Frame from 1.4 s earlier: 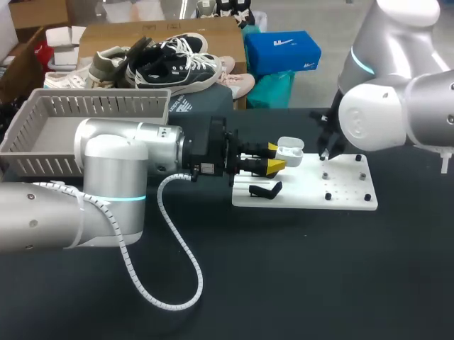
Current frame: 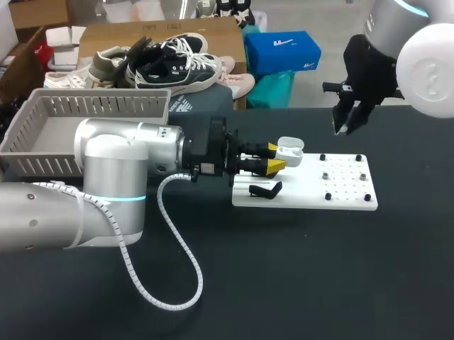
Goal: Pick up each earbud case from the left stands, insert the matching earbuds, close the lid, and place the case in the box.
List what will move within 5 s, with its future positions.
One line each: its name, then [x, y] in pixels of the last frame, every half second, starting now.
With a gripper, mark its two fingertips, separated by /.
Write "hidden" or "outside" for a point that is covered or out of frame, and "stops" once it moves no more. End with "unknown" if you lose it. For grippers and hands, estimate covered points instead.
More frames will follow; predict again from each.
white earbud: [343, 130] [319, 137] [299, 137] [298, 137] [293, 139] [287, 143] [288, 144] [287, 145] [286, 146] stops
robot's right gripper: [337, 131]/[345, 131] [312, 138]/[319, 138] [294, 137]/[301, 136] [293, 137]/[299, 136] [289, 141]/[295, 139] [283, 143]/[290, 141] [283, 144]/[290, 143] [283, 145]/[290, 143] [283, 147]/[289, 146] [277, 150]/[291, 147] [271, 144]/[293, 139]

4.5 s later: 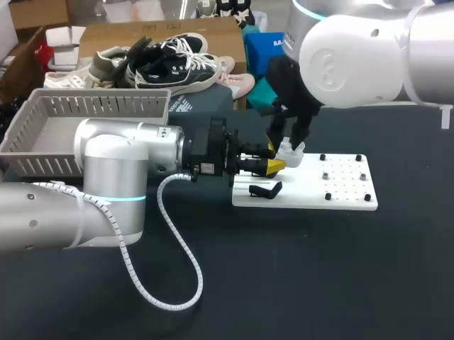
white earbud case: [289, 152] [289, 152] [289, 152] [289, 152] [289, 152] [289, 154] [268, 150] [221, 138] [164, 129] [142, 136] [146, 148]
robot's left gripper: [284, 154]/[284, 163] [284, 154]/[284, 163] [284, 154]/[284, 163] [284, 154]/[284, 163] [284, 154]/[284, 163] [284, 154]/[284, 163] [269, 150]/[270, 158] [217, 139]/[219, 147] [153, 131]/[158, 137] [122, 127]/[129, 130] [136, 113]/[156, 124]
robot's right gripper: [277, 150]/[291, 147] [271, 144]/[293, 139] [285, 122]/[327, 119] [296, 128]/[337, 128] [294, 137]/[335, 136] [295, 140]/[337, 139] [312, 128]/[353, 131] [324, 143]/[363, 146] stops

